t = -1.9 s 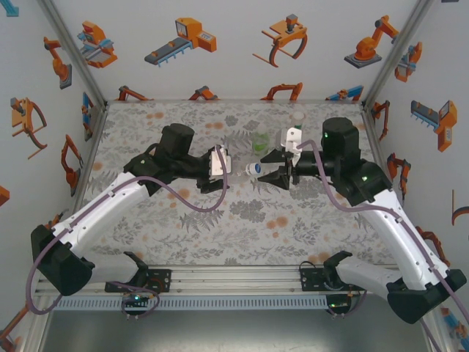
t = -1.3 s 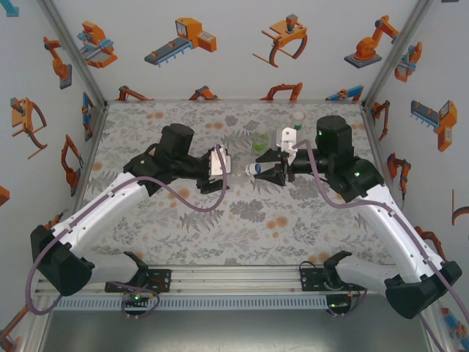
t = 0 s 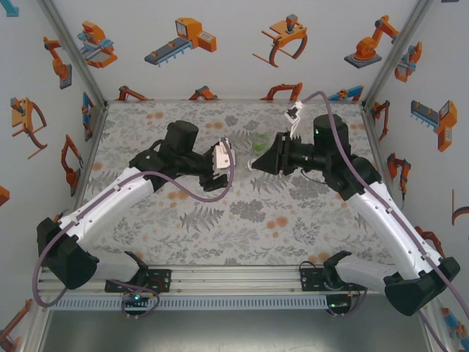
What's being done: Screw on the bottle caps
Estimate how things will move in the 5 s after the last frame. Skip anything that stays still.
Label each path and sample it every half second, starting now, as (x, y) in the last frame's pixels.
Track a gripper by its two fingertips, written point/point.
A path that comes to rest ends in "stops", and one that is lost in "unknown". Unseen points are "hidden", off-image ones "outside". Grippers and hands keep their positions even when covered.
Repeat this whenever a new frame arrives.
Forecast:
robot's right gripper: (256, 150)/(261, 149) (256, 153)/(261, 159) (254, 151)/(261, 161) (255, 146)/(268, 152) (257, 156)/(266, 140) (255, 172)/(257, 156) (255, 169)/(256, 157) (257, 150)/(262, 147) (265, 149)/(269, 156) (259, 139)/(270, 151) (262, 137)/(278, 136)

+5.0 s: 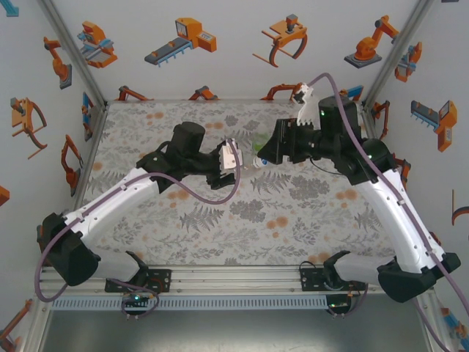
robot's right gripper: (262, 137)/(278, 136) (258, 168)/(261, 148) (256, 168)/(258, 153) (256, 166)/(257, 154) (262, 145)/(268, 143) (267, 146)/(271, 153) (267, 137)/(276, 148) (266, 133)/(278, 129) (255, 166)/(257, 147) (256, 170)/(256, 155) (256, 168)/(256, 157)

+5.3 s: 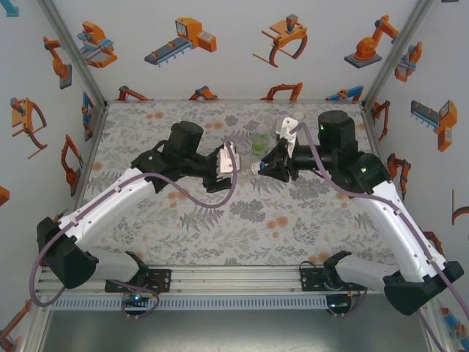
clear plastic bottle: (240, 172) (240, 169) (241, 168) (243, 169) (244, 169) (245, 170) (245, 171) (245, 170) (245, 166) (247, 165) (248, 162)
white and blue bottle cap: (259, 167) (259, 168) (261, 167) (262, 167) (263, 166) (264, 166) (264, 166) (264, 165) (263, 161) (266, 161) (267, 158)
robot's left gripper: (242, 165)/(242, 183) (243, 164)/(244, 181) (243, 165)/(243, 182) (247, 163)/(247, 181) (247, 164)/(247, 182) (247, 165)/(247, 182) (247, 165)/(247, 182) (247, 165)/(247, 183) (247, 158)/(249, 176) (250, 162)/(251, 179) (250, 158)/(252, 175)
robot's right gripper: (255, 163)/(258, 153) (264, 150)/(270, 154) (264, 153)/(270, 162) (270, 141)/(282, 150) (265, 146)/(271, 136) (263, 167)/(266, 151) (263, 166)/(265, 152) (262, 164)/(263, 153) (266, 144)/(271, 142) (277, 150)/(281, 157) (280, 135)/(290, 147)

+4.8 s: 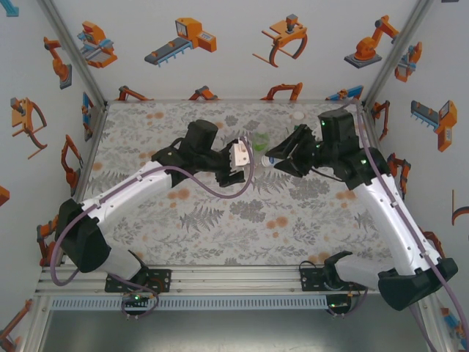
clear plastic bottle: (249, 164) (247, 161) (243, 169) (242, 168) (241, 166) (242, 165) (246, 165) (246, 162) (243, 164) (240, 169) (239, 169)
white and blue bottle cap: (268, 161) (266, 156) (262, 164) (261, 162) (260, 161) (260, 161) (265, 163) (265, 158) (262, 158) (259, 162) (258, 163)
robot's left gripper: (251, 159)/(253, 176) (249, 156)/(251, 173) (245, 162)/(246, 180) (245, 164)/(245, 182) (244, 164)/(245, 182) (243, 160)/(246, 177) (246, 164)/(248, 180) (248, 158)/(250, 175) (244, 158)/(245, 176) (242, 161)/(242, 179) (241, 162)/(242, 180)
robot's right gripper: (277, 143)/(283, 154) (284, 131)/(295, 133) (264, 158)/(268, 140) (260, 168)/(260, 151) (259, 163)/(260, 152) (263, 144)/(268, 143) (273, 150)/(277, 157) (277, 137)/(287, 145) (263, 155)/(269, 137) (258, 165)/(259, 148) (254, 167)/(254, 152)

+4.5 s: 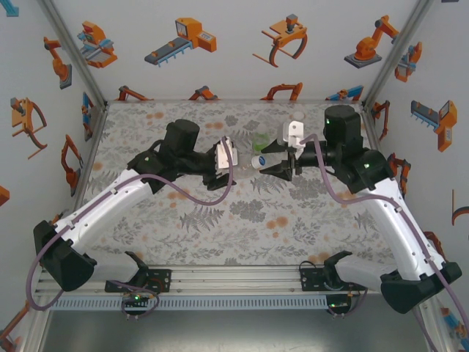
robot's right gripper: (258, 165)/(259, 148) (254, 167)/(254, 152) (253, 165)/(254, 152) (253, 161)/(255, 150) (266, 143)/(272, 146) (269, 145)/(274, 152) (265, 139)/(278, 136) (254, 167)/(257, 149) (253, 170)/(253, 158) (250, 163)/(252, 153) (265, 144)/(271, 148)

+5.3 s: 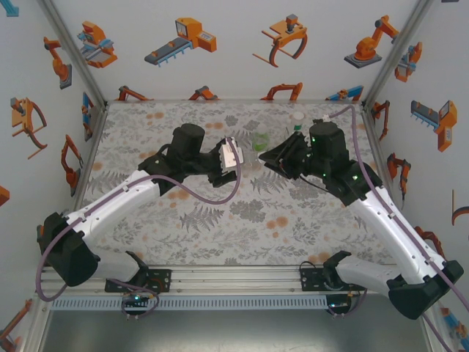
clear plastic bottle: (243, 162) (233, 163) (224, 163) (210, 161) (185, 151) (184, 153) (185, 158) (184, 160) (185, 157) (193, 155) (209, 157)
robot's left gripper: (243, 156)/(246, 173) (242, 147)/(247, 175) (235, 146)/(242, 173) (198, 125)/(215, 135) (177, 130)/(196, 139) (180, 134)/(193, 145) (180, 159)/(192, 168) (178, 164)/(190, 172) (179, 166)/(189, 173) (181, 168)/(191, 175) (206, 155)/(213, 165)
robot's right gripper: (271, 146)/(276, 152) (273, 147)/(273, 147) (274, 150)/(274, 150) (269, 152)/(269, 152) (267, 152)/(267, 152) (266, 157)/(266, 157) (263, 158)/(263, 158) (261, 157)/(261, 157) (255, 155)/(262, 157) (250, 151)/(261, 155) (238, 139)/(250, 148)

